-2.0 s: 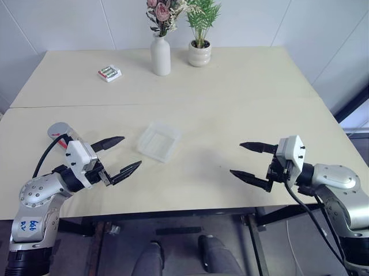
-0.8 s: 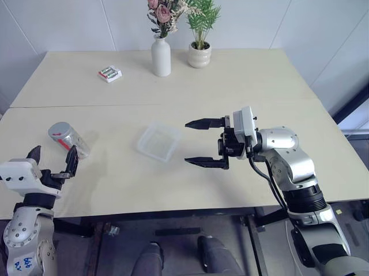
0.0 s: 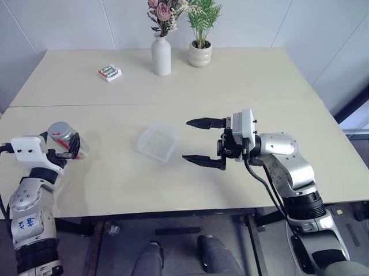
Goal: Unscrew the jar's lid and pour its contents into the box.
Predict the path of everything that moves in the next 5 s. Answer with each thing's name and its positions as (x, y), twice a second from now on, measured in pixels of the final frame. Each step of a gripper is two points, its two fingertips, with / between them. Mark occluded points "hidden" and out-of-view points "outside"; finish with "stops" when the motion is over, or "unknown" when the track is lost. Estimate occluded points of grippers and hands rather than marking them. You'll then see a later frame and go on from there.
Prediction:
silver jar with red stripe: (71, 141) (69, 140) (91, 124) (150, 133) (167, 140) (171, 140) (175, 139) (181, 142) (186, 144) (189, 148) (187, 149)
gray lid with red mark: (59, 131) (59, 129) (81, 112) (145, 118) (165, 125) (169, 126) (173, 124) (180, 127) (184, 129) (185, 135) (184, 136)
left gripper: (47, 132)/(77, 133) (53, 137)/(76, 135) (78, 118)/(99, 120) (145, 121)/(158, 134) (164, 127)/(172, 142) (167, 127)/(175, 144) (170, 125)/(178, 143) (178, 128)/(186, 147) (183, 131)/(193, 150) (184, 136)/(196, 157) (183, 137)/(194, 157)
right gripper: (186, 123)/(182, 156) (186, 122)/(181, 155) (184, 118)/(179, 151) (172, 104)/(160, 137) (174, 105)/(156, 131) (169, 108)/(153, 131) (168, 112)/(156, 132) (170, 116)/(165, 137) (170, 119)/(172, 143) (168, 127)/(174, 152) (164, 129)/(174, 164)

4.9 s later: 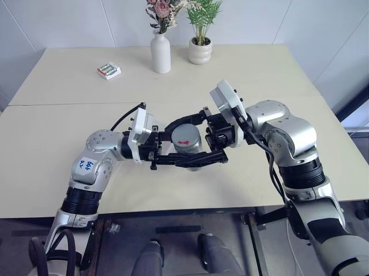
silver jar with red stripe: (189, 149) (179, 148) (168, 147) stops
gray lid with red mark: (186, 136) (176, 135) (166, 134) (163, 134) (164, 134) (165, 134) (163, 133) (164, 136) stops
left gripper: (184, 137)/(196, 158) (175, 136)/(186, 156) (165, 136)/(176, 154) (162, 137)/(173, 154) (163, 137)/(174, 153) (164, 136)/(175, 153) (163, 136)/(174, 152) (164, 140)/(175, 156) stops
right gripper: (164, 130)/(175, 164) (161, 125)/(169, 161) (159, 121)/(164, 157) (154, 118)/(157, 152) (158, 117)/(159, 150) (161, 117)/(161, 147) (176, 113)/(174, 139) (192, 109)/(191, 134) (159, 114)/(159, 145) (148, 117)/(145, 146) (152, 116)/(150, 145)

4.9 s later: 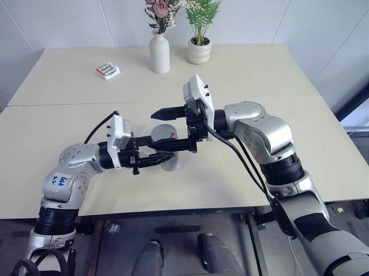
right gripper: (150, 117)/(148, 145) (160, 115)/(159, 143) (186, 106)/(182, 130) (190, 103)/(189, 129) (153, 113)/(152, 143) (152, 118)/(149, 147) (153, 119)/(151, 148) (159, 118)/(157, 146) (162, 119)/(161, 146) (161, 121)/(160, 149) (157, 122)/(156, 150)

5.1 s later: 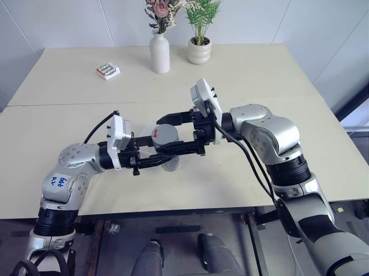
silver jar with red stripe: (167, 149) (167, 148) (166, 147) (165, 151) (166, 158) (163, 150) (163, 147) (146, 127) (141, 117) (140, 91) (149, 87)
gray lid with red mark: (165, 136) (164, 134) (163, 133) (175, 115) (191, 94) (240, 128) (240, 138) (239, 138) (243, 139) (244, 139) hidden
left gripper: (164, 140)/(175, 155) (163, 139)/(175, 154) (163, 138)/(174, 154) (163, 142)/(174, 158) (165, 148)/(174, 165) (161, 141)/(171, 157) (160, 138)/(170, 154) (143, 119)/(153, 135) (140, 109)/(148, 122) (140, 92)/(147, 82) (153, 92)/(158, 88)
right gripper: (156, 122)/(156, 150) (155, 123)/(155, 147) (155, 123)/(153, 145) (167, 106)/(165, 126) (184, 86)/(179, 104) (233, 124)/(229, 131) (241, 131)/(229, 140) (227, 113)/(220, 135) (203, 124)/(198, 148) (205, 126)/(199, 150) (199, 124)/(192, 145)

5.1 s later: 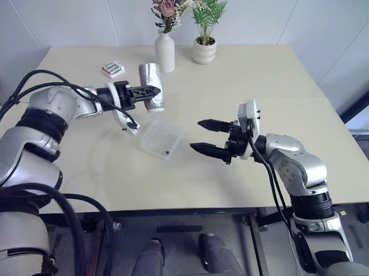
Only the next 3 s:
silver jar with red stripe: (152, 87) (166, 77) (115, 78) (83, 103) (73, 120) stops
left gripper: (157, 93)/(161, 91) (171, 85)/(175, 82) (116, 69)/(127, 82) (73, 100)/(92, 101) (62, 117)/(80, 116) (59, 111)/(89, 112) (36, 140)/(67, 145)
right gripper: (197, 123)/(190, 144) (195, 119)/(187, 139) (199, 119)/(190, 139) (195, 108)/(188, 137) (188, 107)/(183, 141) (191, 109)/(186, 142) (202, 112)/(197, 144)

